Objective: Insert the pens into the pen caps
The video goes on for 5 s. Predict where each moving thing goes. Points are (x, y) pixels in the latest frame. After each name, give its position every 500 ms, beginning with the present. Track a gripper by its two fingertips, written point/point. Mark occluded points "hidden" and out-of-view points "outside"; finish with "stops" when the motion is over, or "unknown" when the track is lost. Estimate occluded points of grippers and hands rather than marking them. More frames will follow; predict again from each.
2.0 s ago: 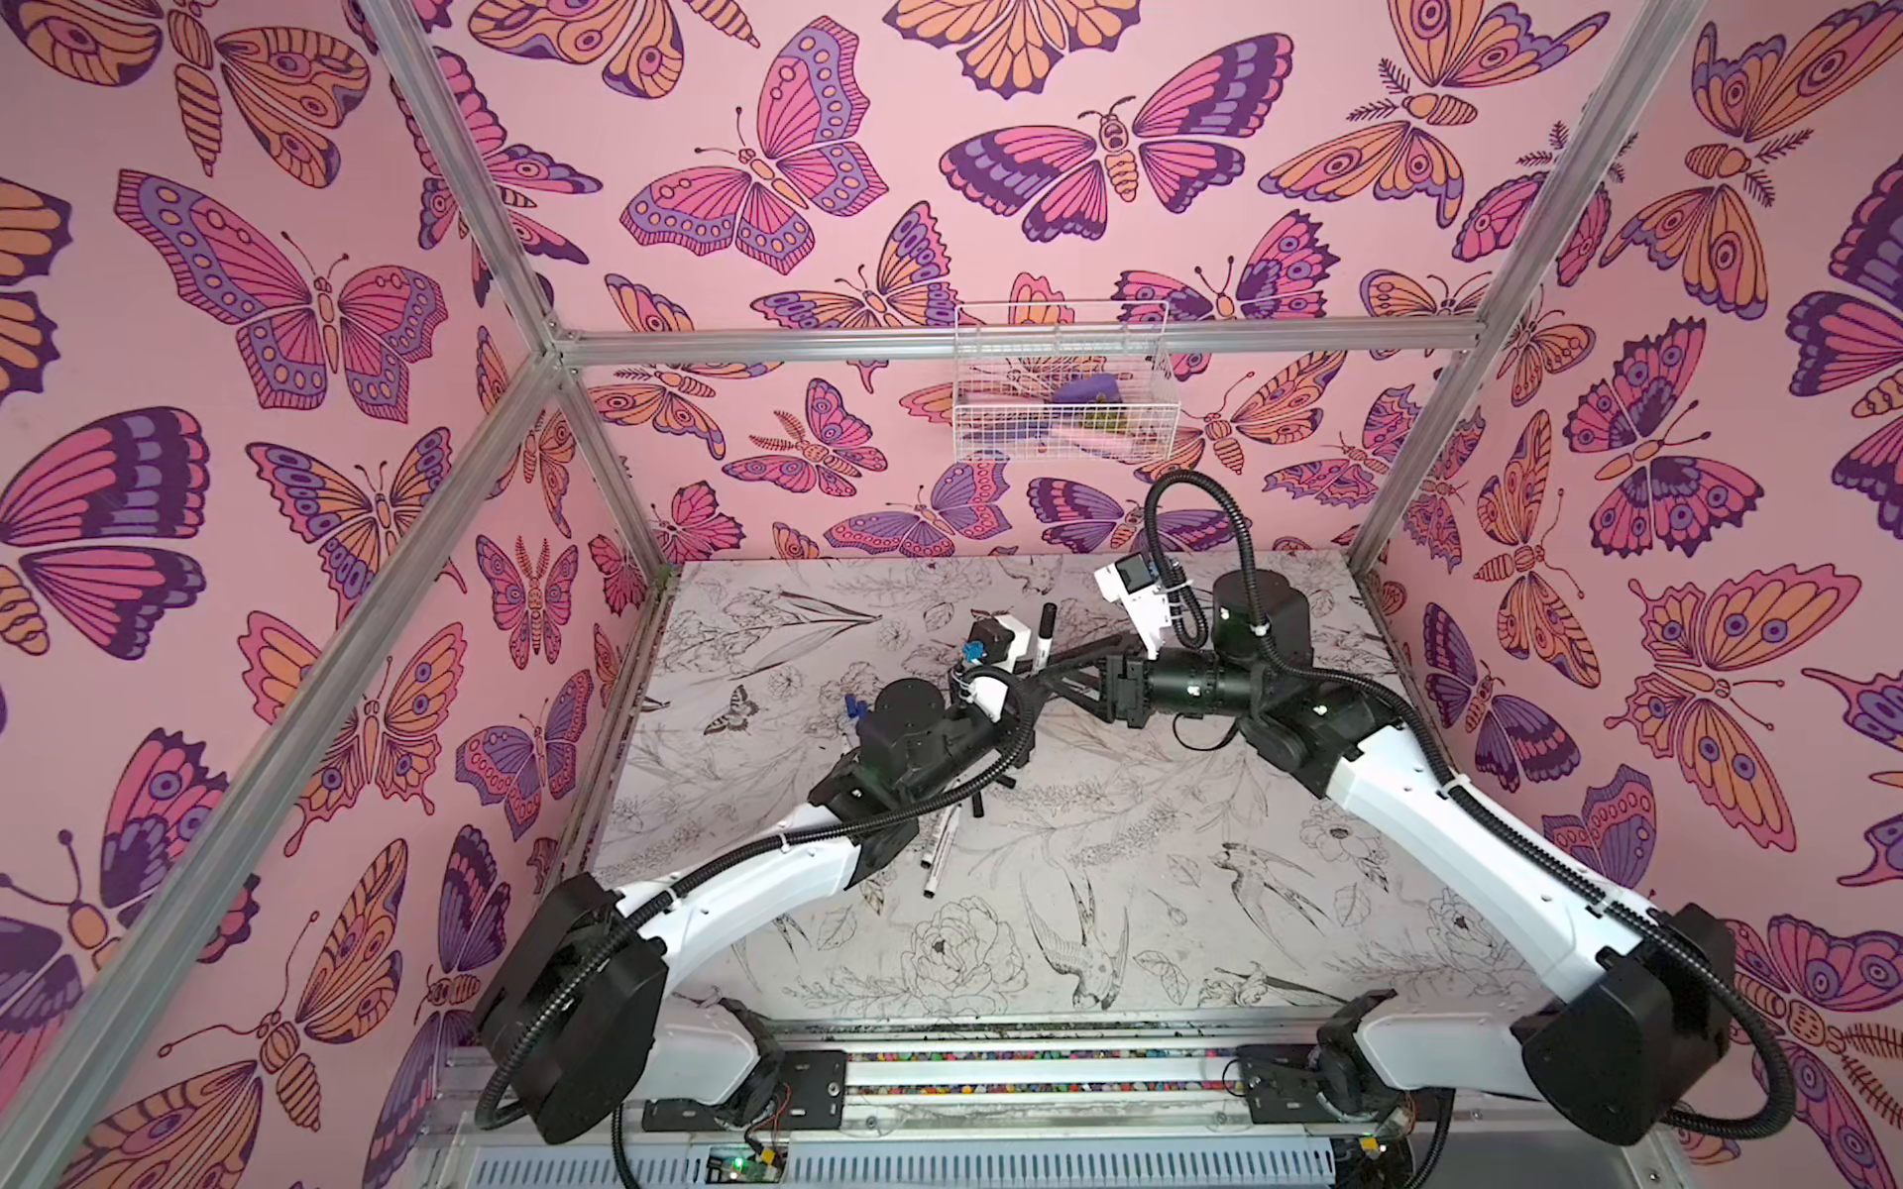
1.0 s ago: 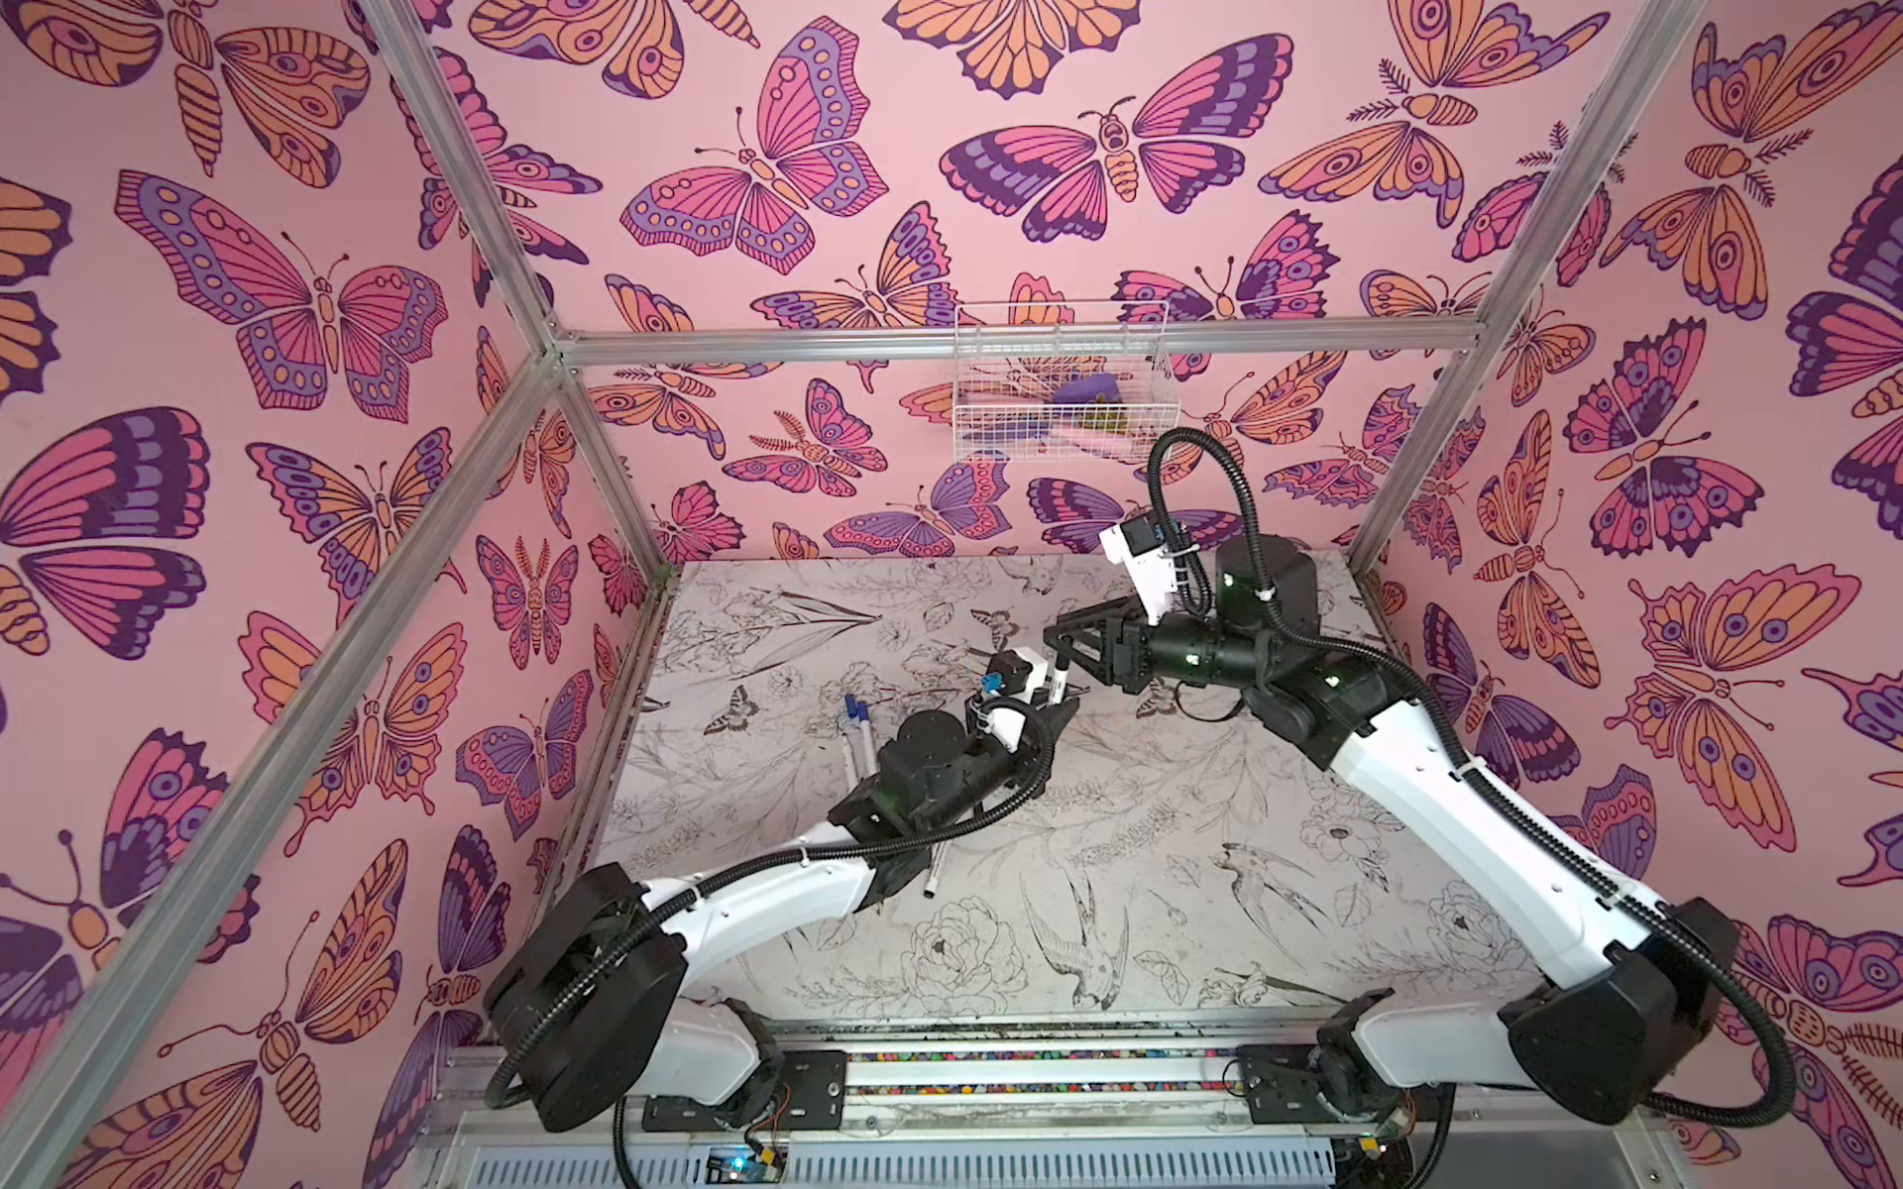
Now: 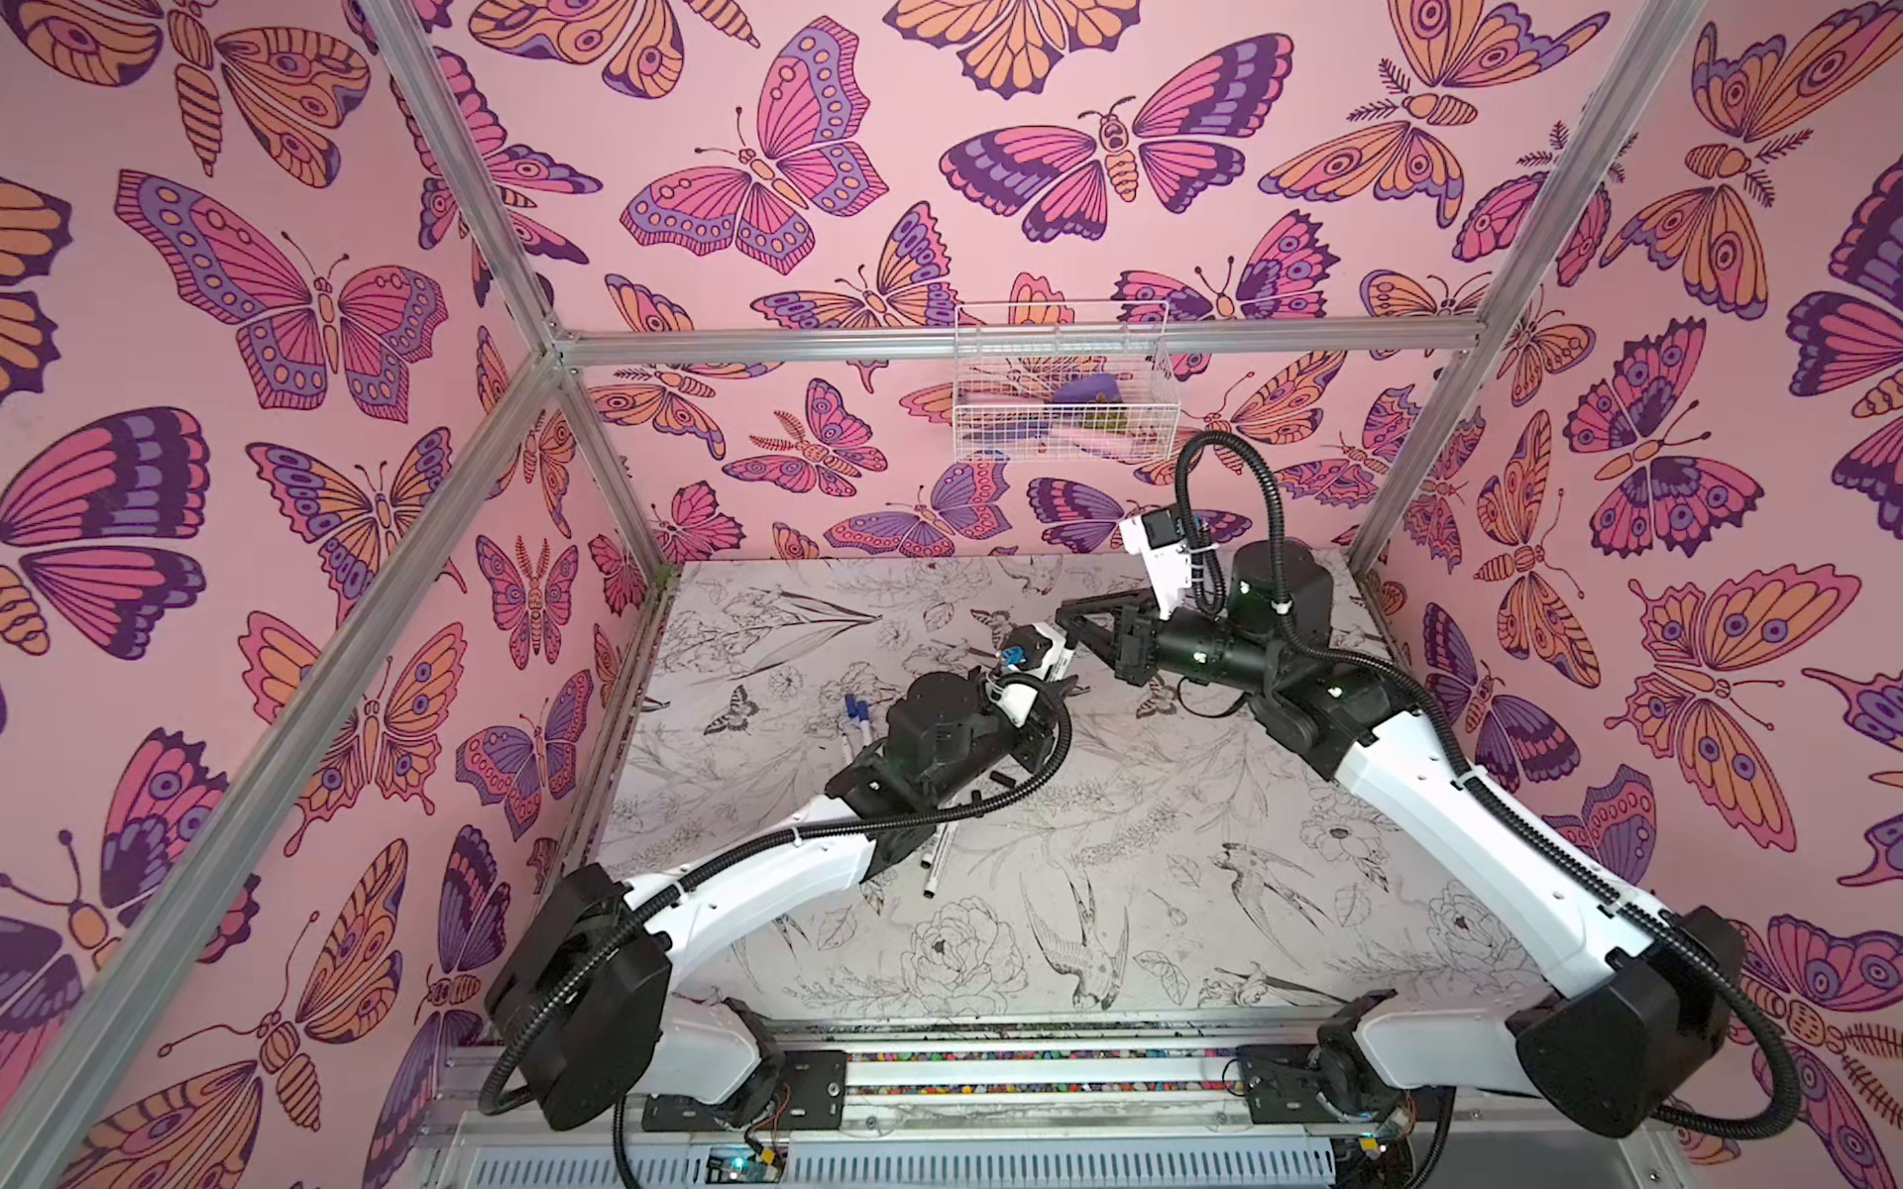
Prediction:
red-labelled white pen with black cap: (1056, 672) (1041, 660) (1038, 682) (1040, 682) (1043, 674) (988, 682) hidden hidden hidden hidden (818, 794)
left gripper: (1044, 687)/(1061, 696) (1032, 675)/(1053, 684) (1027, 699)/(1045, 708) (1028, 704)/(1048, 713) (1029, 690)/(1052, 699) (977, 704)/(1001, 707) (877, 742)/(897, 747) (827, 786)/(844, 793) (830, 790)/(850, 794) (830, 782)/(850, 788) (821, 764)/(844, 773)
right gripper: (1059, 612)/(1065, 627) (1041, 603)/(1047, 618) (1046, 643)/(1049, 658) (1047, 639)/(1050, 654) (1035, 624)/(1040, 639) (1046, 651)/(1050, 664) (1063, 666)/(1066, 678) (1070, 673)/(1073, 683) stops

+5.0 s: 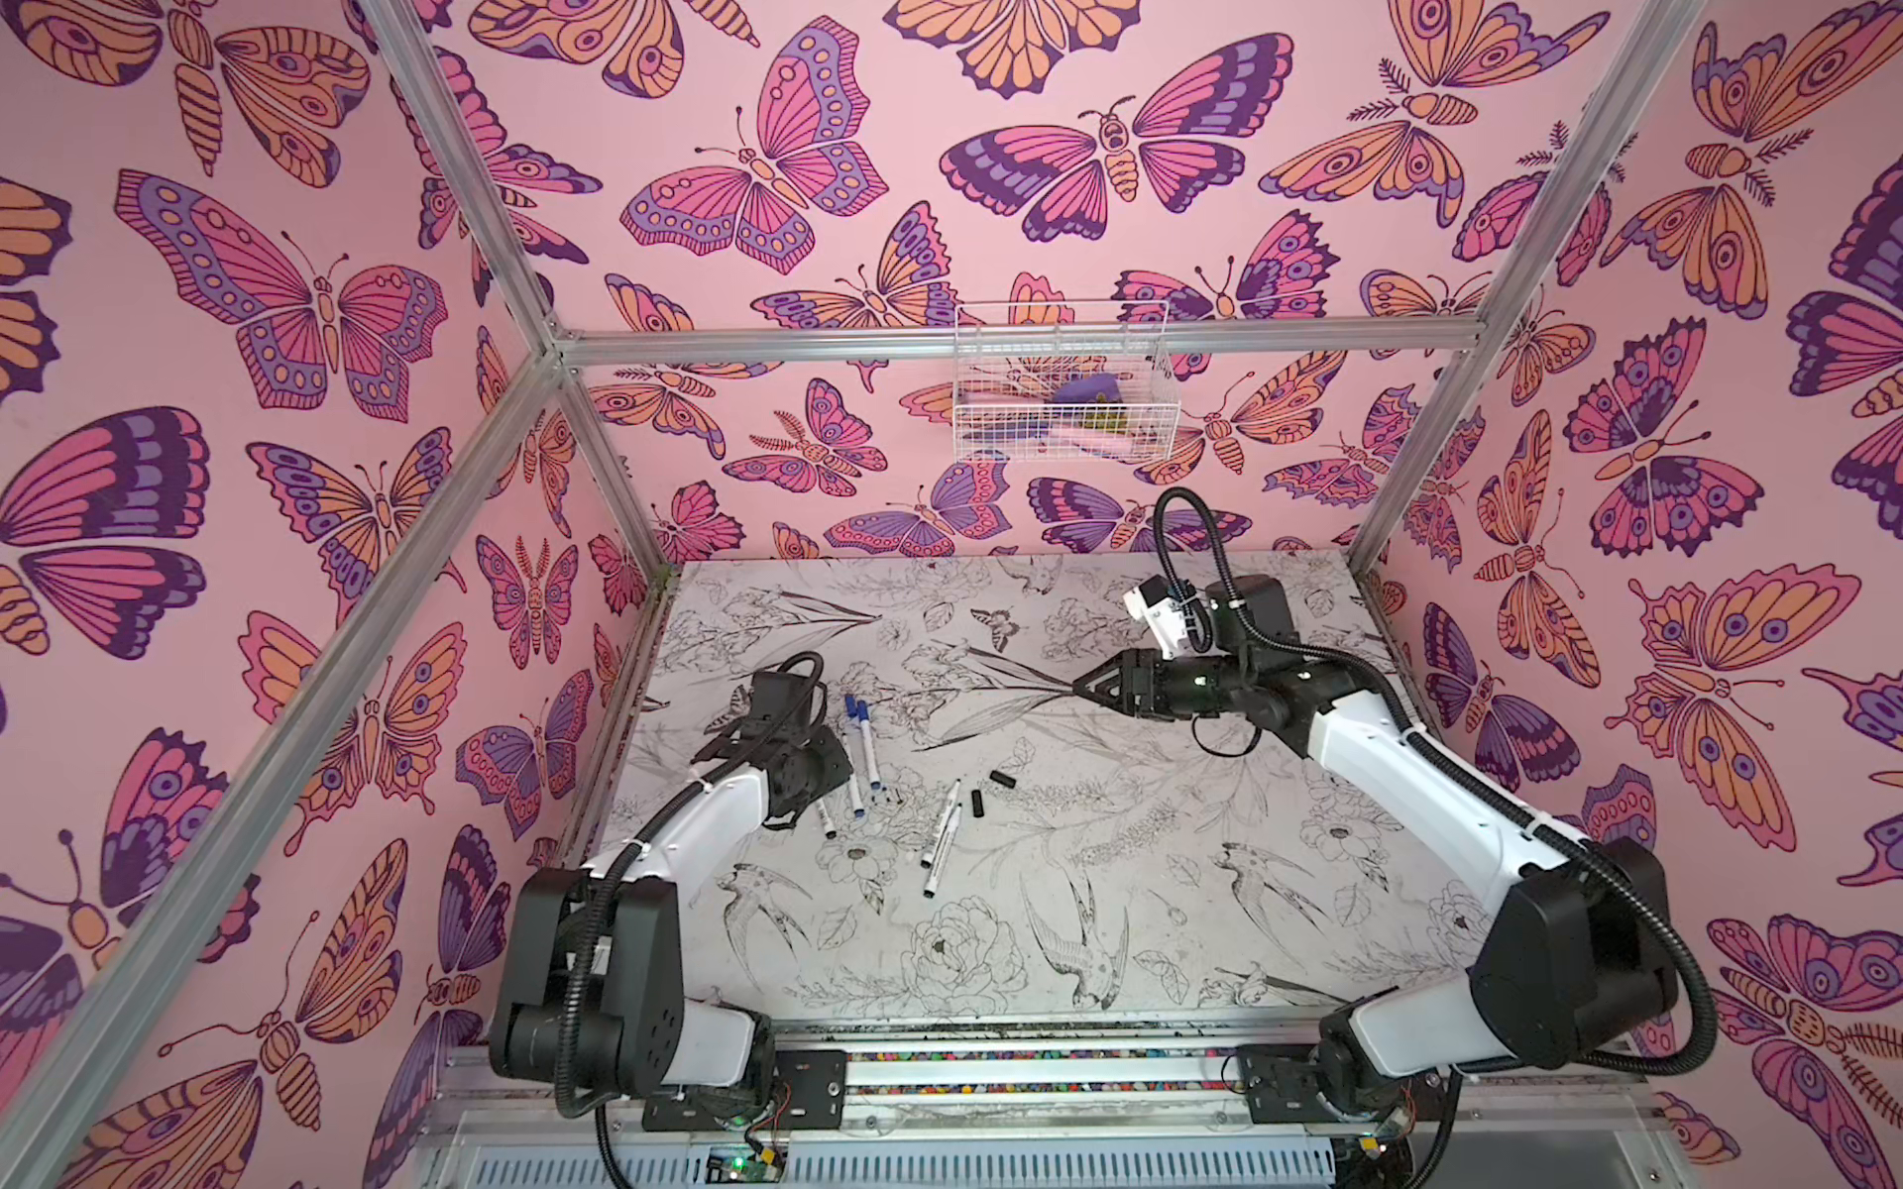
left gripper: (821, 764)/(844, 773) (844, 779)/(868, 779) (850, 794)/(871, 791) (850, 766)/(871, 763) (798, 699)/(814, 710) (780, 715)/(795, 729) (791, 734)/(806, 747) (809, 719)/(824, 729) (829, 716)/(846, 720) (843, 713)/(862, 713) (853, 713)/(874, 707)
right gripper: (1073, 681)/(1076, 690) (1073, 687)/(1076, 696) (1073, 690)/(1076, 699) (1063, 687)/(1066, 696) (940, 677)/(948, 688) (867, 689)/(876, 703) (859, 709)/(868, 724) (924, 687)/(933, 699) (971, 694)/(980, 706) (984, 702)/(993, 713) (990, 704)/(999, 716)

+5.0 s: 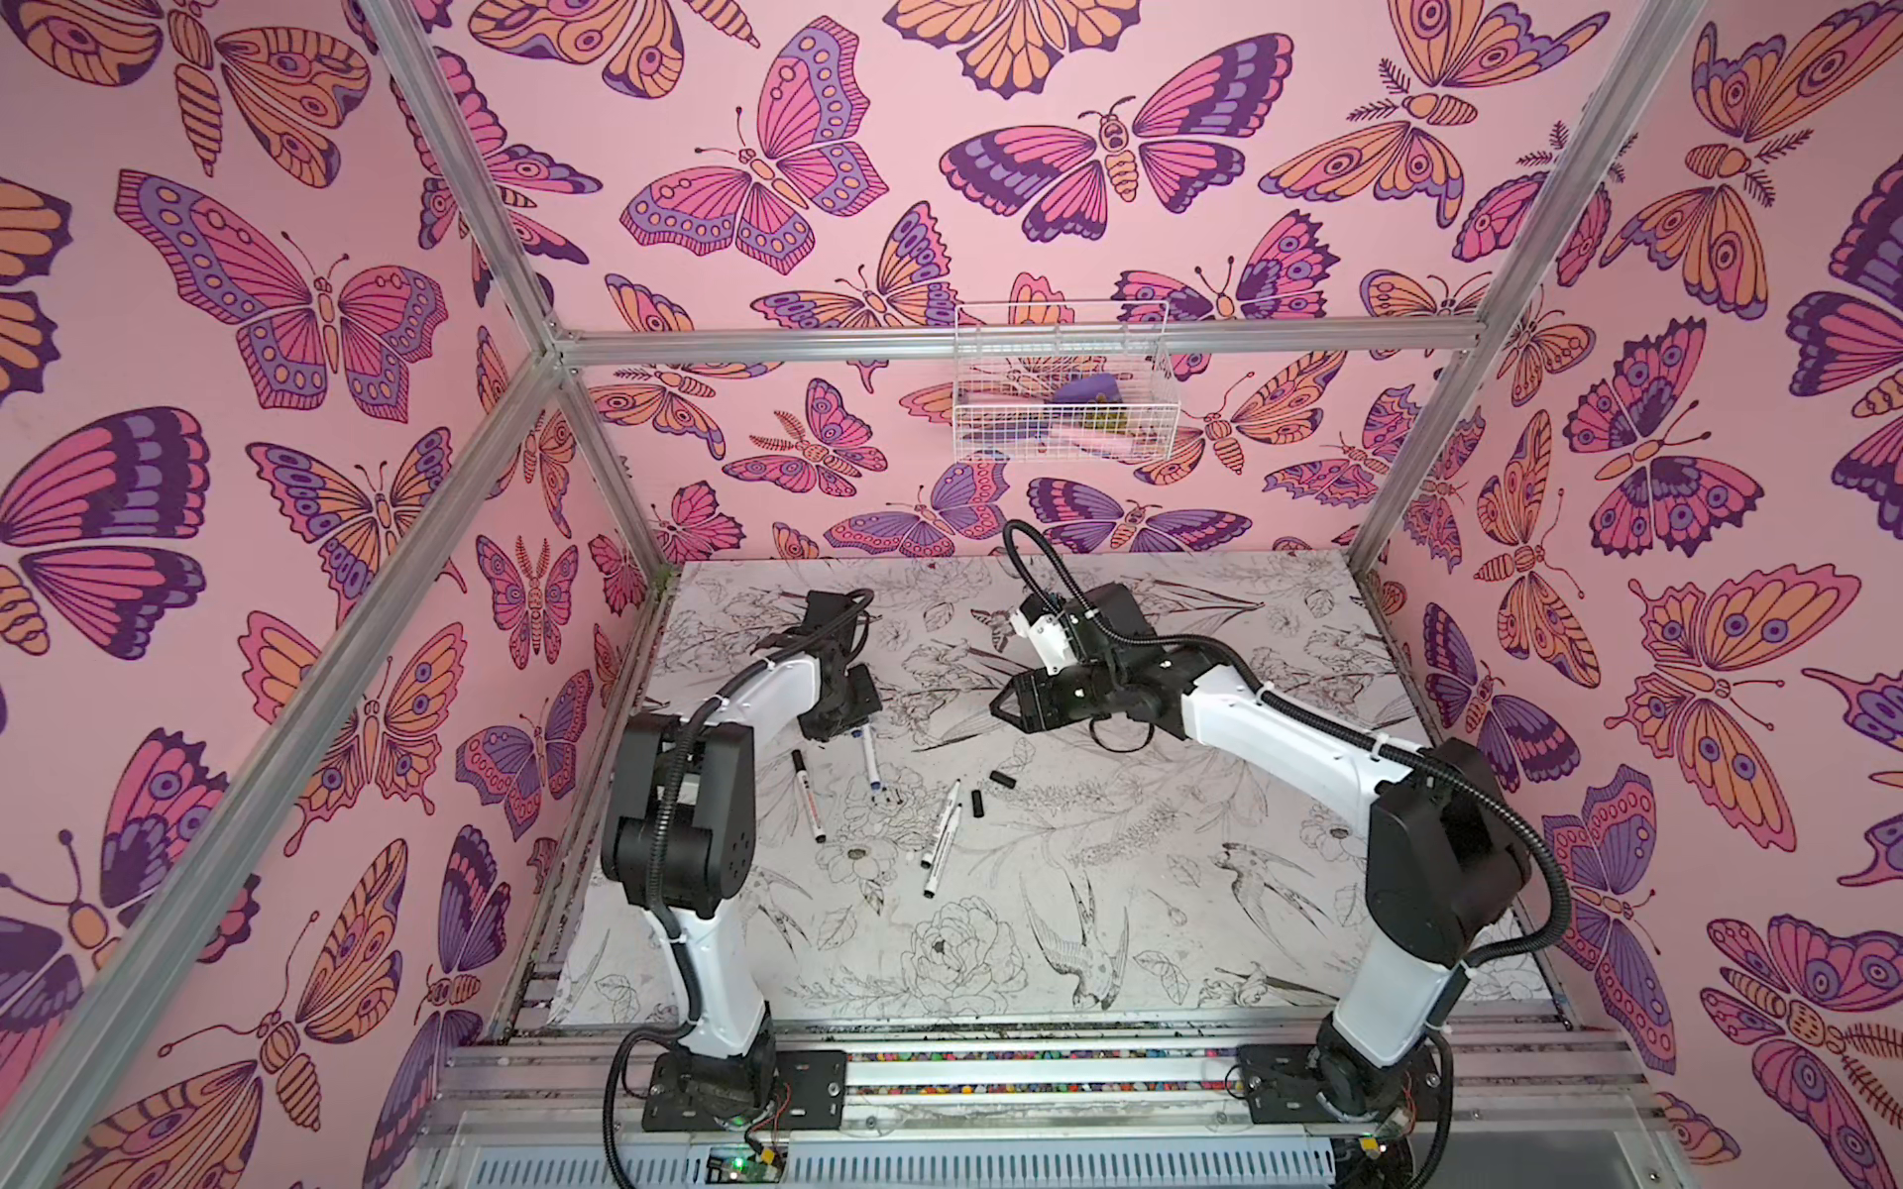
blue pen cap: hidden hidden hidden (856, 675) (856, 675) (878, 682) (965, 677) (1026, 672) hidden hidden (1076, 642)
left gripper: (853, 713)/(874, 707) (850, 722)/(874, 716) (853, 695)/(877, 689) (837, 656)/(858, 650) (844, 655)/(865, 649) (874, 669)/(897, 660) (878, 684)/(902, 676) (876, 700)/(899, 693) (885, 716)/(904, 709) (936, 728)/(952, 730) (987, 740)/(999, 752)
right gripper: (990, 704)/(999, 716) (996, 702)/(1005, 713) (1001, 706)/(1010, 718) (995, 696)/(1004, 707) (995, 700)/(1004, 712) (1001, 702)/(1010, 713) (1000, 674)/(1011, 686) (1010, 658)/(1022, 669) (1035, 662)/(1047, 672) (1053, 645)/(1063, 659) (1070, 627)/(1079, 645)

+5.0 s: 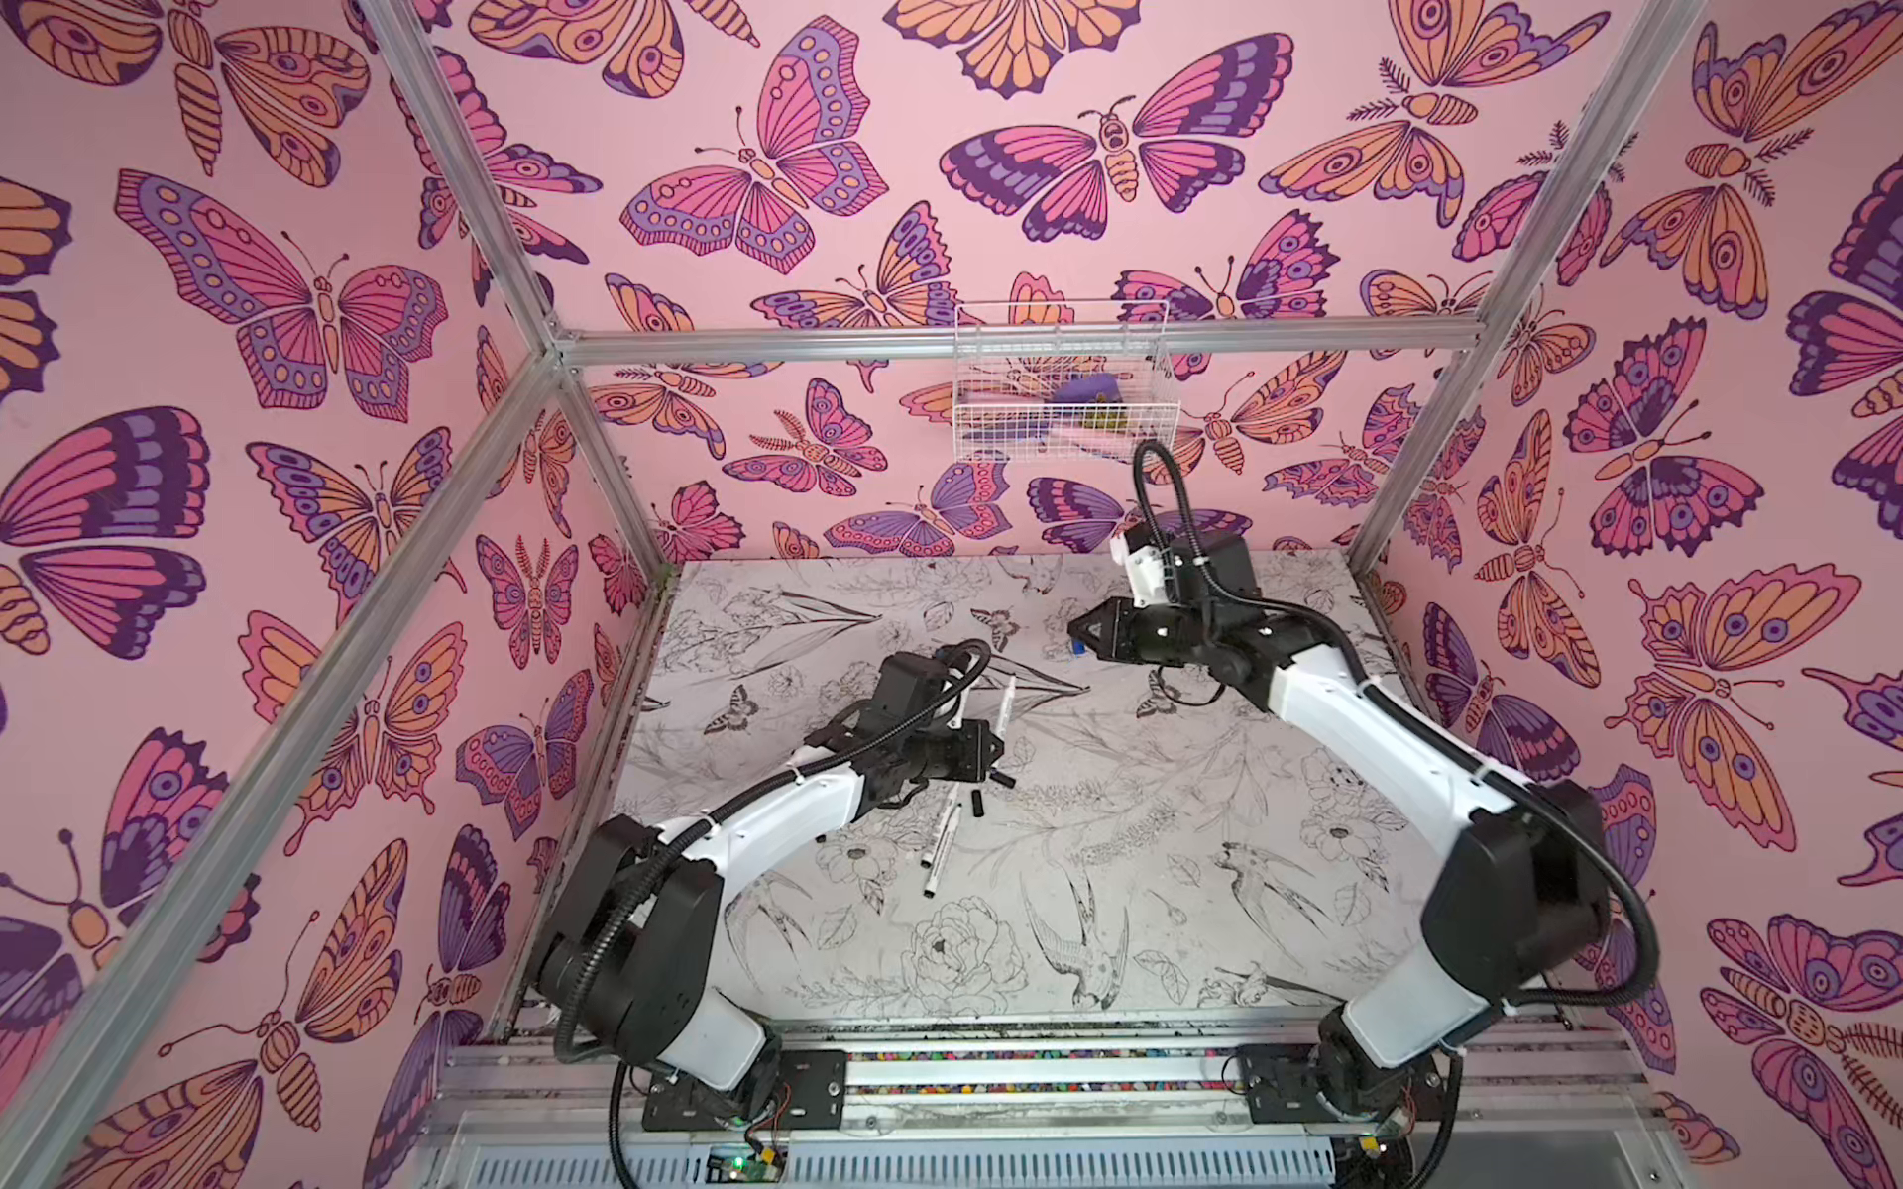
white pen with blue tip: (999, 722) (1034, 713) (1056, 707) (1053, 703) (1053, 702) (1050, 702) (1050, 704) (1050, 702) (1050, 702) (1052, 694) (1049, 671)
left gripper: (987, 740)/(999, 752) (1017, 736)/(1031, 748) (1035, 734)/(1050, 746) (1035, 728)/(1050, 740) (1033, 725)/(1048, 737) (1032, 725)/(1047, 737) (1032, 731)/(1047, 743) (1032, 729)/(1047, 741) (1032, 726)/(1047, 738) (1037, 718)/(1051, 730) (1034, 699)/(1050, 710)

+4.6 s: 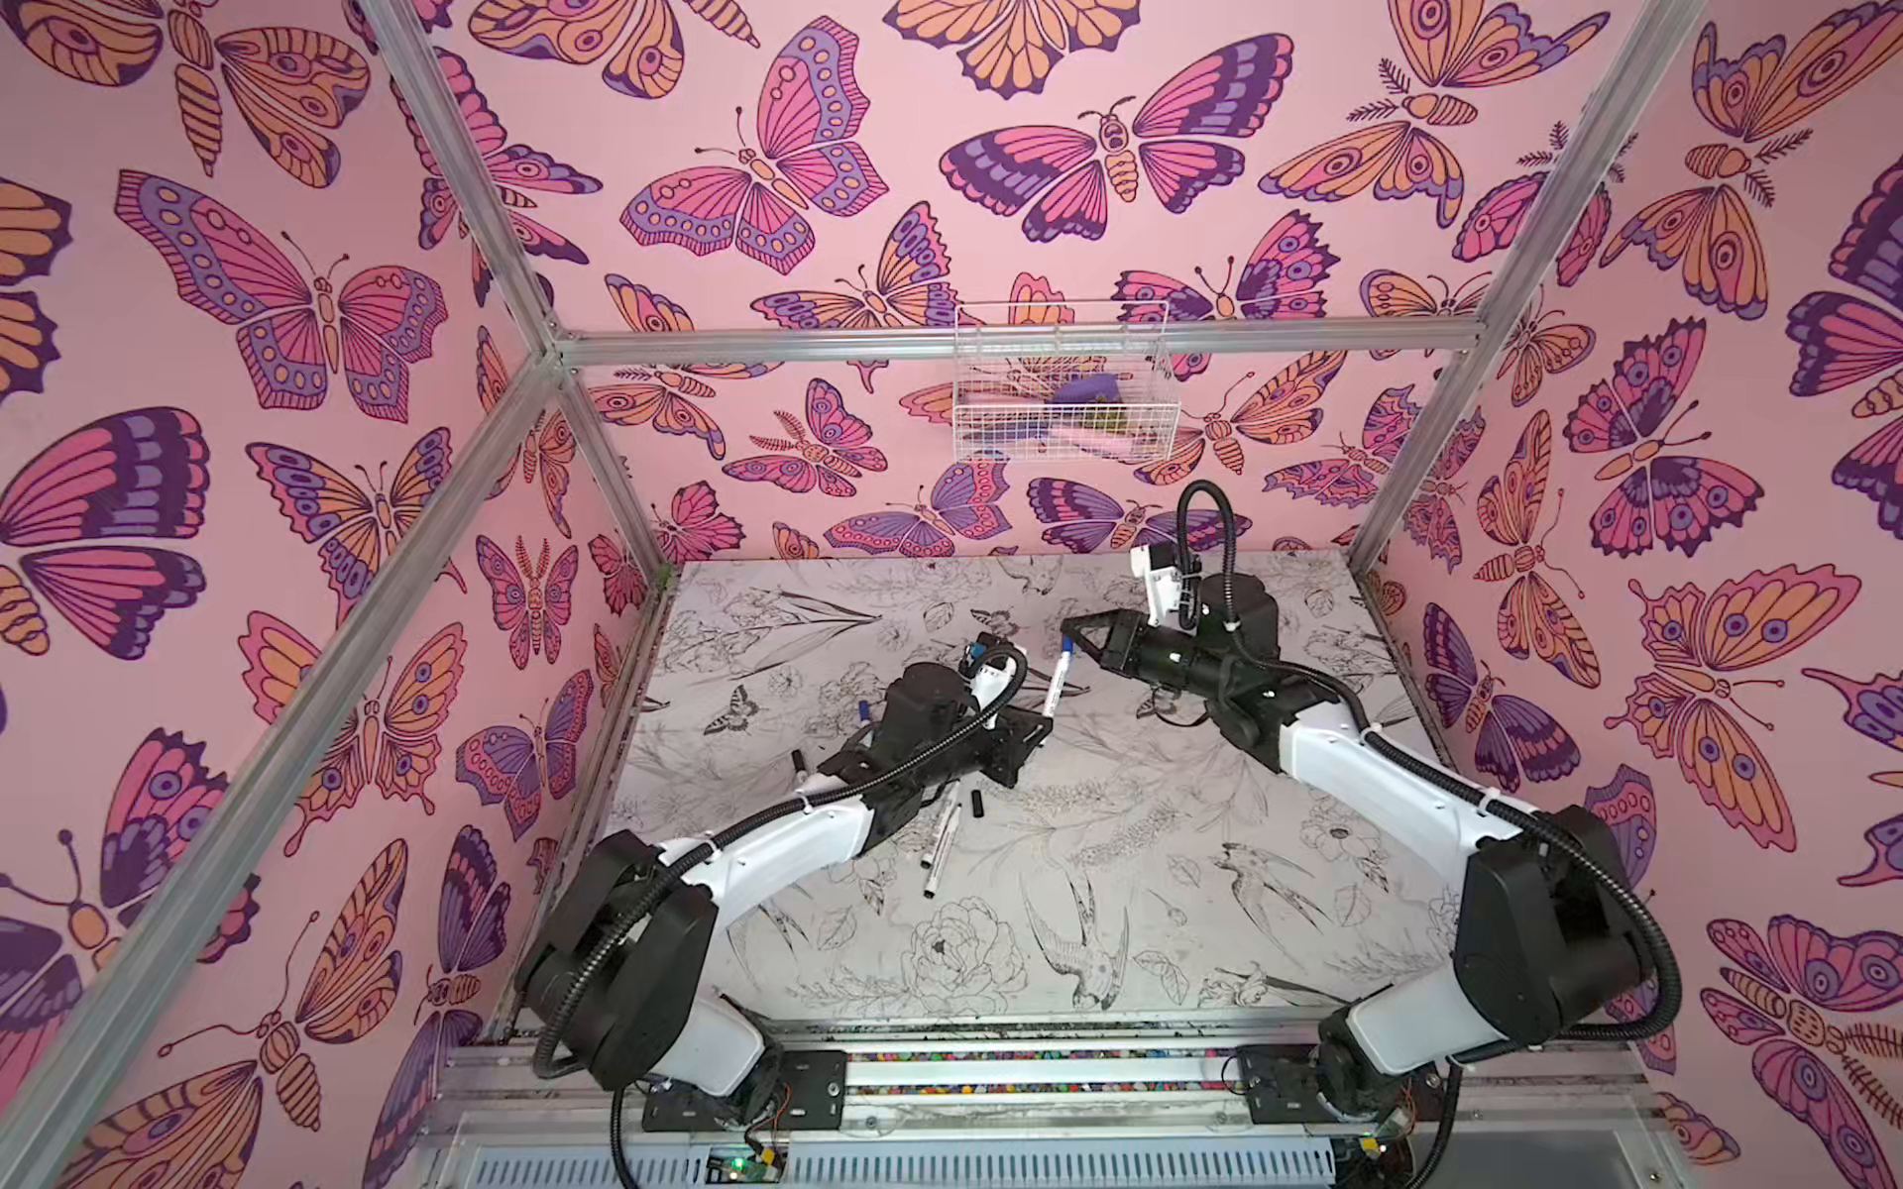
white pen with blue tip: (1053, 693) (1048, 666) (1044, 639) (1046, 639) (1048, 639) (1047, 644) (1040, 655) (1039, 663) stops
blue pen cap: (1067, 639) (1061, 617) (1056, 594) (1058, 592) (1062, 593) (1060, 600) (1048, 613) (1046, 621) stops
left gripper: (1038, 716)/(1053, 728) (1033, 694)/(1050, 706) (1029, 672)/(1047, 684) (1031, 672)/(1049, 681) (1032, 672)/(1050, 681) (1031, 674)/(1050, 683) (1029, 681)/(1050, 690) stops
right gripper: (1061, 624)/(1070, 639) (1060, 626)/(1066, 639) (1059, 627)/(1061, 639) (1051, 632)/(1054, 644) (1046, 626)/(1051, 640) (1042, 627)/(1047, 643) (1039, 640)/(1040, 659) (1038, 648)/(1039, 669) (1038, 652)/(1040, 673) (1038, 634)/(1044, 653) (1038, 615)/(1047, 633)

